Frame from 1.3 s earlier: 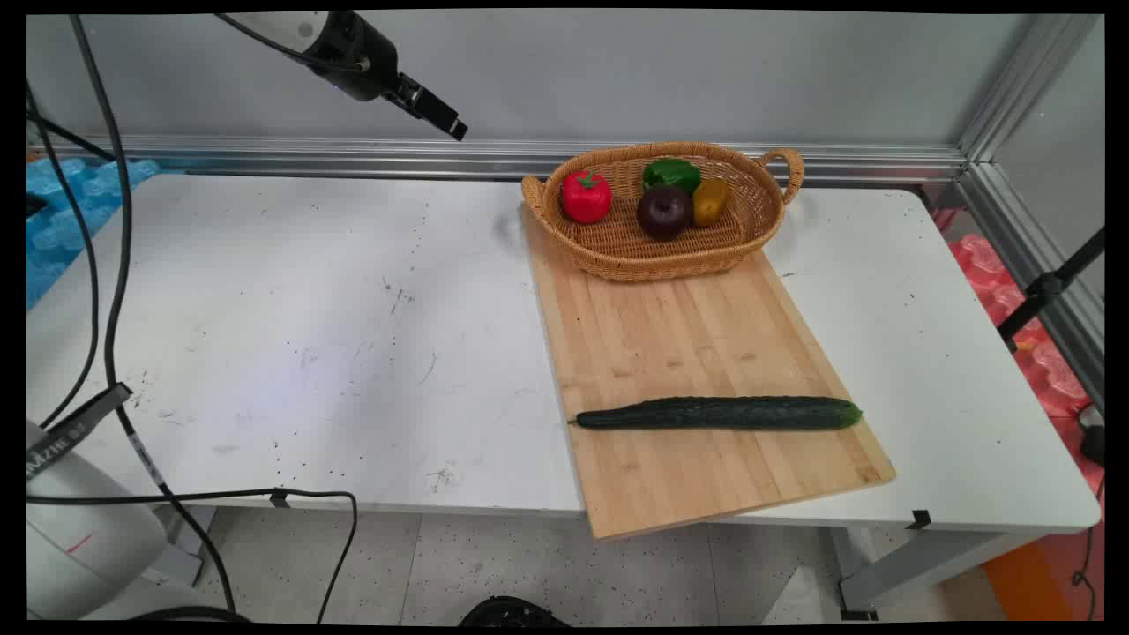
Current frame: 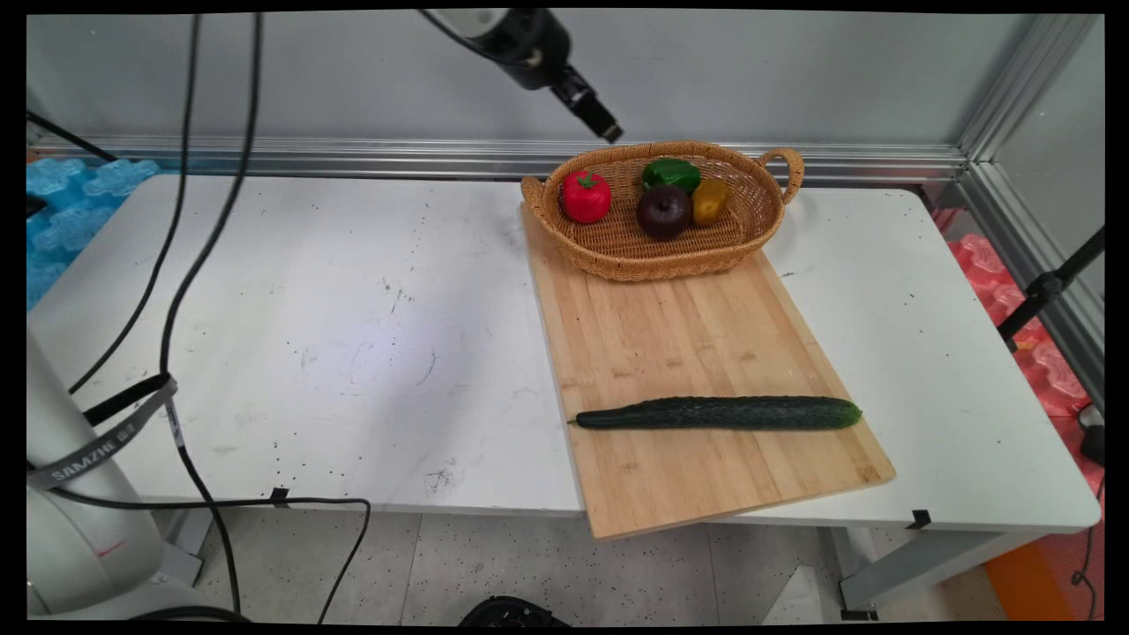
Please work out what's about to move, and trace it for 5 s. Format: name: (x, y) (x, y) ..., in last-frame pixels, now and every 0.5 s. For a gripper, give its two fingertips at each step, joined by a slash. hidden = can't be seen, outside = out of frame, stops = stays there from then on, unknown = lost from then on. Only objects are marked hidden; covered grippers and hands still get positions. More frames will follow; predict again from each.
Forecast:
black robot gripper: (612, 141)/(617, 132) (660, 150)/(665, 141) (699, 164)/(705, 154) (721, 184)/(730, 171) (733, 199)/(744, 185) (740, 210)/(751, 195) (741, 213)/(751, 197) (736, 207)/(747, 190) (732, 201)/(743, 183) (725, 204)/(729, 182) (717, 206)/(715, 180)

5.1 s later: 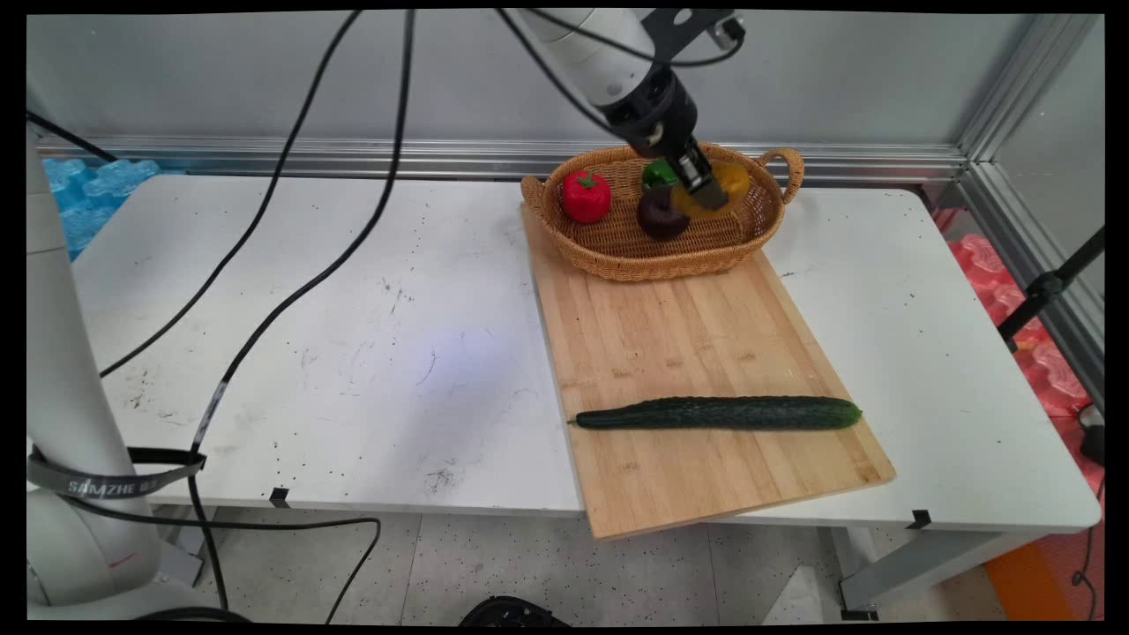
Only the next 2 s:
yellow potato: (711, 190) (703, 238) (711, 286) (724, 316) (731, 327)
black robot gripper: (716, 206)/(713, 180) (701, 261)/(704, 231) (713, 308)/(713, 276) (728, 339)/(724, 305) (733, 348)/(728, 313)

